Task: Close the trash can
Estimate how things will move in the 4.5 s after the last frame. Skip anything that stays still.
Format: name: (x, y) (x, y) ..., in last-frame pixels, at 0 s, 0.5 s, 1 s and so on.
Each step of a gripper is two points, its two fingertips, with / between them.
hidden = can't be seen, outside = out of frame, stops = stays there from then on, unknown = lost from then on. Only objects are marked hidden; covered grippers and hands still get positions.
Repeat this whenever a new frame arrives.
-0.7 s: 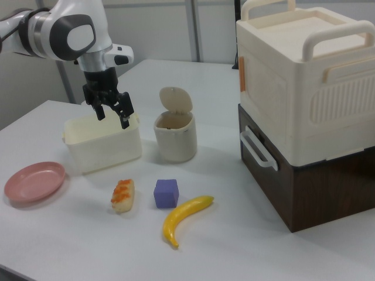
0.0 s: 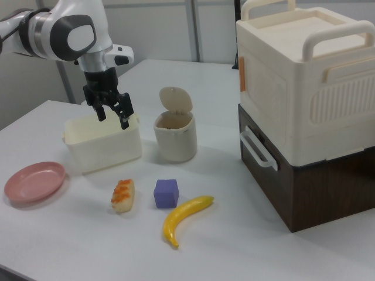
beige trash can lid: (176, 100) (176, 100) (176, 100) (176, 100) (175, 103) (174, 107) (174, 113) (173, 120) stops
gripper: (127, 127)/(106, 120) (123, 126)/(116, 123) (146, 98)/(146, 98) (172, 72)/(171, 72) (178, 73)/(178, 73) (179, 99)/(178, 99) (172, 122)/(172, 122) (171, 121)/(171, 121) (160, 102)/(160, 102) (127, 122)/(110, 117)

